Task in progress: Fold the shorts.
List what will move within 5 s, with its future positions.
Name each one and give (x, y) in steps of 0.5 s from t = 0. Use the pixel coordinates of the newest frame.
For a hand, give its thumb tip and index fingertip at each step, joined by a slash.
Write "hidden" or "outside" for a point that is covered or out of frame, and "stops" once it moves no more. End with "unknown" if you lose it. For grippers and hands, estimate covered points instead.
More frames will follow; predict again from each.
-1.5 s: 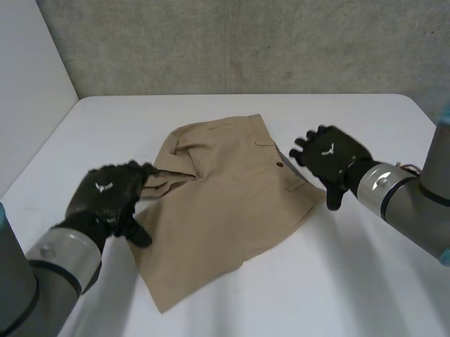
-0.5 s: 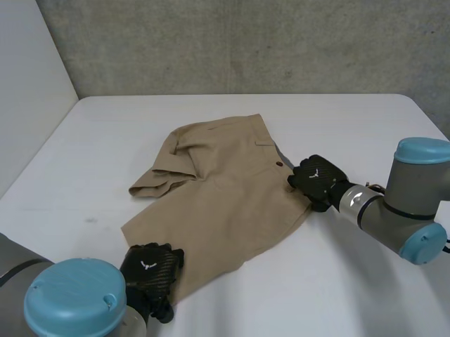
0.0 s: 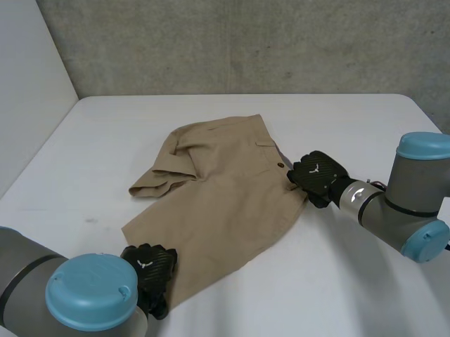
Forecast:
khaki shorts: (217, 200) (232, 215) (246, 231) (240, 242) (234, 246) (228, 235) (226, 232) (227, 235) (227, 236) (225, 236) (221, 235)
left robot hand: (162, 314)/(174, 263) (143, 296)/(156, 251) (123, 277)/(139, 238) (177, 220)/(190, 180) (202, 186)/(208, 160) (183, 146)/(187, 131) (171, 133)/(179, 97) (156, 157)/(167, 112) (153, 184)/(158, 157) (141, 193)/(144, 176) (127, 191)/(130, 175)
right robot hand: (316, 204)/(291, 178) (336, 246)/(305, 219) (357, 288)/(319, 259) (351, 297)/(314, 269) (345, 296)/(309, 269) (343, 288)/(309, 261) (338, 276)/(306, 249) (332, 271)/(302, 243) (330, 273)/(299, 246) stops

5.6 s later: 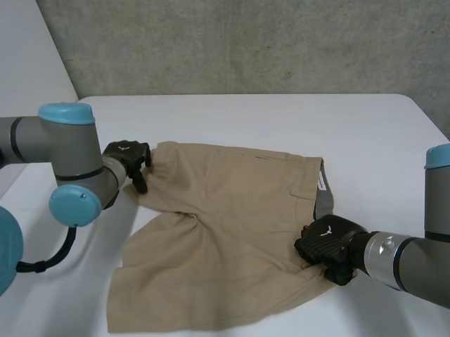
khaki shorts: (221, 235) (221, 235) (219, 234) (219, 227) (217, 217) (217, 216) (226, 198) (235, 177) (237, 172) stops
left robot hand: (143, 190)/(148, 164) (134, 182)/(139, 171) (115, 184)/(119, 162) (121, 221)/(131, 180) (138, 285)/(157, 241) (145, 312)/(160, 269) (154, 232)/(166, 197) (167, 143)/(178, 106) (172, 158)/(185, 110) (155, 182)/(171, 136) (129, 188)/(143, 153)
right robot hand: (330, 276)/(299, 249) (330, 276)/(299, 249) (329, 274)/(298, 247) (320, 248)/(297, 225) (308, 214)/(296, 197) (305, 212)/(294, 196) (310, 184)/(301, 167) (314, 157)/(304, 132) (312, 171)/(297, 130) (317, 198)/(299, 153) (321, 212)/(307, 181)

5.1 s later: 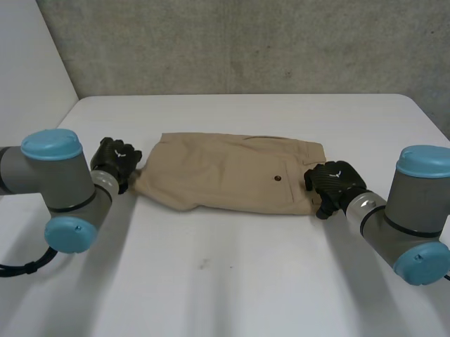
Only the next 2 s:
khaki shorts: (234, 173) (245, 179) (253, 192) (237, 199) (237, 199)
left robot hand: (124, 190)/(138, 156) (116, 179)/(130, 126) (138, 143)/(148, 78) (187, 146)/(193, 82) (210, 218)/(215, 168)
right robot hand: (321, 215)/(309, 187) (332, 186)/(319, 162) (303, 170)/(272, 134) (255, 197)/(218, 152) (275, 217)/(255, 172)

